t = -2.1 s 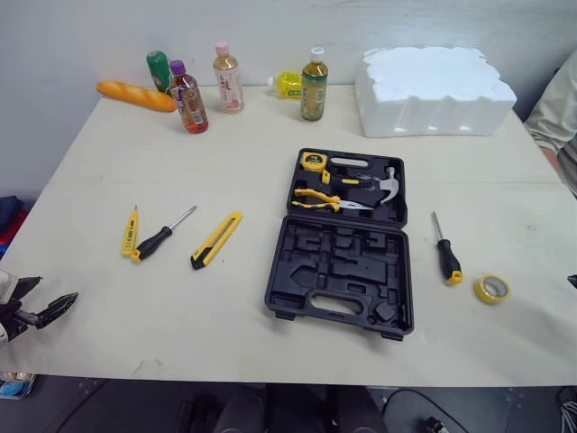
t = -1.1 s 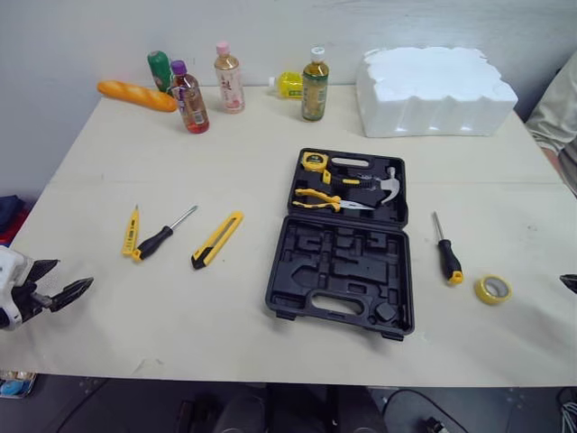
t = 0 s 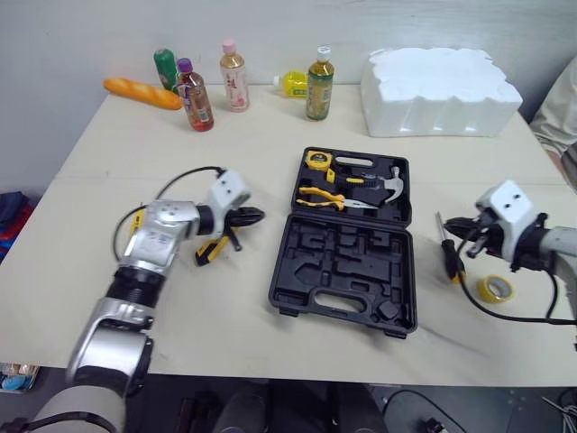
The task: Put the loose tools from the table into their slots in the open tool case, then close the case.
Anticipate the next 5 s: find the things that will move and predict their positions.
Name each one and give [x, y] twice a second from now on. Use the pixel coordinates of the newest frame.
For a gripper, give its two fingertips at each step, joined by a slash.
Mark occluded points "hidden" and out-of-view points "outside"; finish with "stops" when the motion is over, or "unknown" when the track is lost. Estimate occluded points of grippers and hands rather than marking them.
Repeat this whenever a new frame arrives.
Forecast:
black plastic tool case: [347, 240] [349, 240] [342, 243] [333, 260] [335, 266] [342, 270] stops
black and yellow screwdriver: hidden [167, 232] [162, 234] [163, 233] [166, 232] [172, 230] [167, 232] [167, 232] [167, 232] [197, 237] [246, 245]
left gripper: [263, 212]/[265, 216] [280, 208]/[282, 212] [283, 215]/[284, 220] [271, 233]/[271, 239] [243, 242]/[246, 247] [126, 255]/[142, 267] [65, 263]/[95, 279] [122, 236]/[149, 257] [148, 230]/[168, 248] [184, 234]/[197, 249] [232, 242]/[240, 255]
right gripper: [444, 226]/[446, 222] [412, 225]/[415, 221] [400, 231]/[402, 226] [390, 241]/[392, 236] [413, 250]/[418, 243] [508, 271]/[527, 256] outside [479, 269]/[491, 220] [484, 274]/[499, 227] [476, 281]/[492, 235] [460, 288]/[476, 243]

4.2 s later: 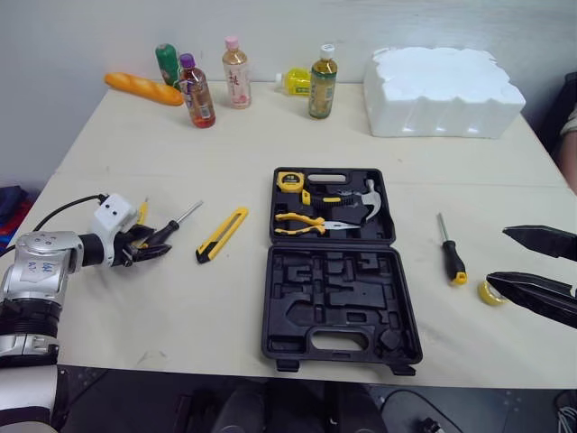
black and yellow screwdriver: [167, 232] [216, 240] [266, 248] [316, 256] [317, 257] [319, 258] [320, 257] [319, 258] [319, 261] [313, 261] [309, 261]
yellow voltage tester pen: [139, 225] [140, 223] [141, 222] [142, 221] [143, 220] [146, 219] [148, 219] [150, 221] [155, 224] [145, 227] [138, 228]
yellow utility knife: [222, 235] [224, 234] [226, 233] [228, 232] hidden hidden [232, 230] [233, 233] [236, 236] [228, 238] [223, 238]
left gripper: [155, 230]/[172, 246] [203, 237]/[214, 252] [252, 244]/[256, 257] [300, 252]/[298, 262] [310, 251]/[306, 277] [320, 246]/[318, 274] [325, 246]/[327, 258] [327, 257]/[327, 261] [330, 258]/[329, 263] [286, 239]/[290, 258] [134, 238]/[153, 255]
right gripper: [486, 277]/[502, 231] [470, 284]/[486, 238] [453, 291]/[469, 246] [437, 298]/[453, 253] [436, 301]/[454, 257] [435, 304]/[455, 261] [435, 305]/[455, 263] [433, 307]/[455, 266] [429, 312]/[453, 272] [461, 303]/[490, 269] outside

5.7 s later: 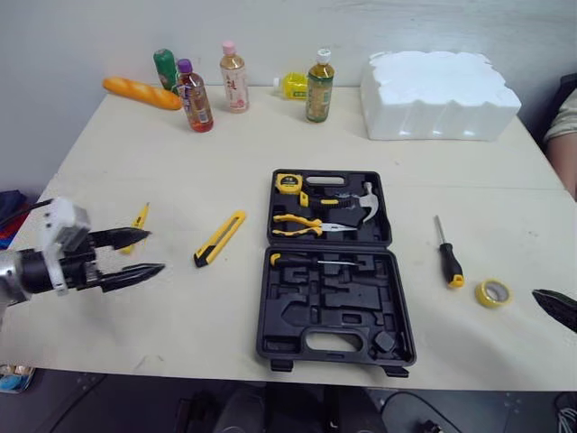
black plastic tool case: [333, 270] [330, 268] [325, 267] [321, 266] [325, 268] [321, 266] [322, 266] [319, 265] [315, 266] [320, 264] [320, 264]
black and yellow screwdriver: [307, 261] [305, 259] [300, 259] [296, 259] [298, 260] [296, 259] [296, 258] [294, 258] [290, 259] [295, 257] [295, 257]
black and yellow screwdriver: [449, 256] [446, 253] [417, 239] [388, 224] [357, 269] [344, 272] [342, 271] [336, 271] [332, 272] [340, 271] [340, 271]
yellow voltage tester pen: [135, 230] hidden hidden [122, 232] [123, 229] [120, 230] [122, 229] [118, 230] stops
yellow utility knife: [220, 238] [216, 238] [212, 239] [207, 240] stops
left gripper: [151, 233]/[165, 266] [235, 233]/[230, 281] [243, 238]/[236, 290] [252, 244]/[242, 299] [239, 258]/[228, 309] [238, 254]/[231, 306] [245, 252]/[237, 303] [246, 251]/[239, 300] [245, 252]/[239, 301] [225, 251]/[226, 295] [69, 264]/[95, 284]
right gripper: [532, 291]/[575, 269] [435, 264]/[461, 268] [415, 256]/[434, 250] [394, 247]/[407, 232] [365, 281]/[371, 262] [358, 283]/[362, 264] [346, 278]/[344, 249] [327, 273]/[328, 267] [321, 276]/[322, 270] [360, 255]/[371, 235] outside

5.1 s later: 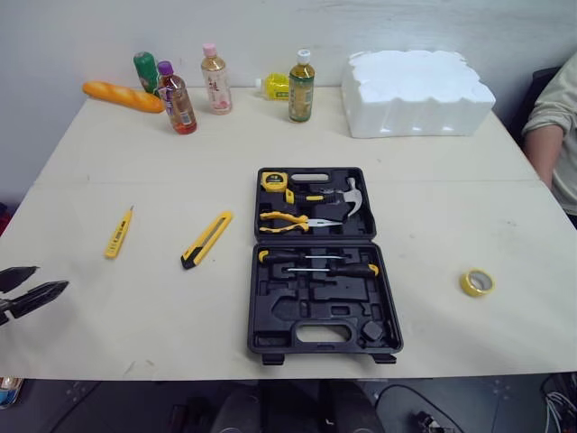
yellow voltage tester pen: [119, 234] [117, 234] [115, 235] [120, 233] [124, 230] [126, 226] [174, 239] [252, 266] [299, 281] stops
left gripper: [38, 267]/[68, 281] [67, 253]/[100, 266] [96, 239]/[132, 251] [109, 241]/[127, 244] [110, 240]/[130, 241] [116, 231]/[136, 233] [165, 239]/[175, 246] [239, 259]/[244, 272] [288, 269]/[288, 293] [299, 262]/[294, 298] [308, 255]/[300, 281]
right gripper: outside outside [433, 262]/[456, 217] [388, 267]/[409, 219] [344, 270]/[360, 218] [333, 269]/[347, 216] [353, 285]/[369, 233] [388, 311]/[405, 262] [407, 325]/[426, 277] [403, 322]/[423, 274] [400, 321]/[420, 273]

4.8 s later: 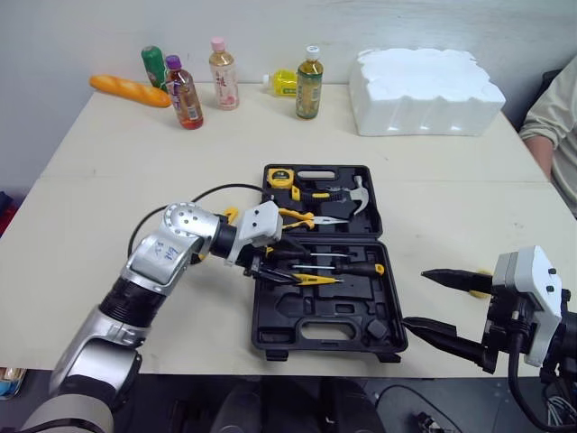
black plastic tool case: [325, 262] [323, 263] [321, 263] [318, 264] [318, 266] [317, 269] [316, 271] [316, 269] [315, 268] stops
black and yellow screwdriver: [301, 254] [299, 255] [296, 256] [294, 257] [294, 259] [293, 261] [293, 263] [292, 262] stops
black and yellow screwdriver: [345, 269] [343, 269] [340, 270] [337, 271] [337, 272] [336, 274] [335, 276] [335, 275] stops
yellow voltage tester pen: [304, 280] [300, 281] [297, 282] [293, 283] [292, 285] [292, 287] [291, 289] [290, 288] stops
yellow utility knife: [213, 235] [210, 238] [208, 240] [206, 242] [206, 244] [207, 247] [208, 249] [206, 247] [203, 245] stops
left gripper: [310, 252]/[301, 281] [304, 259]/[298, 281] [298, 267]/[294, 280] [292, 274]/[290, 280] [291, 277]/[289, 282] [290, 279]/[288, 284] [289, 281]/[288, 287] [229, 265]/[237, 277] [168, 249]/[186, 266] [131, 236]/[156, 258] [188, 240]/[213, 259]
right gripper: [400, 321]/[421, 273] [399, 320]/[419, 272] [397, 319]/[417, 272] [396, 318]/[416, 271] [394, 317]/[413, 270] [392, 315]/[411, 269] [390, 313]/[408, 268] [452, 310]/[469, 266] [513, 307]/[529, 263] [529, 302]/[544, 257] [363, 293]/[377, 234]

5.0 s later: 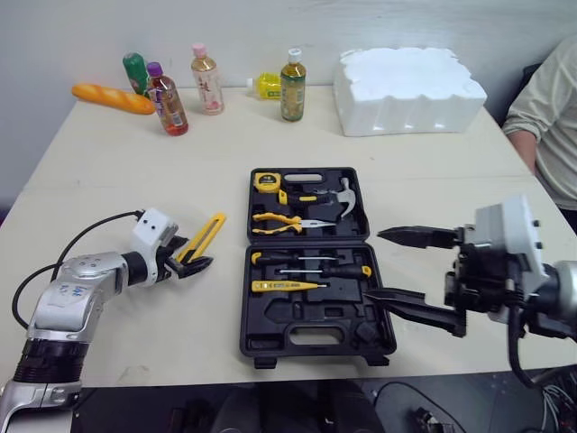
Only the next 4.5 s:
yellow utility knife: [200, 242] [194, 246] [284, 269] [313, 300] [316, 308] stops
left gripper: [188, 240]/[213, 259] [184, 244]/[197, 261] [264, 261]/[267, 286] [296, 287]/[295, 311] [308, 279]/[299, 319] [312, 301]/[309, 314] [313, 307]/[311, 312] [289, 297]/[290, 306] [229, 274]/[237, 290] [170, 251]/[184, 275]
right gripper: [363, 293]/[377, 234] [375, 286]/[392, 233] [420, 319]/[437, 268] [422, 344]/[437, 294] [420, 351]/[435, 300] [419, 350]/[434, 300] [416, 348]/[431, 298] [436, 344]/[452, 296] [492, 339]/[509, 292] [547, 333]/[566, 289]

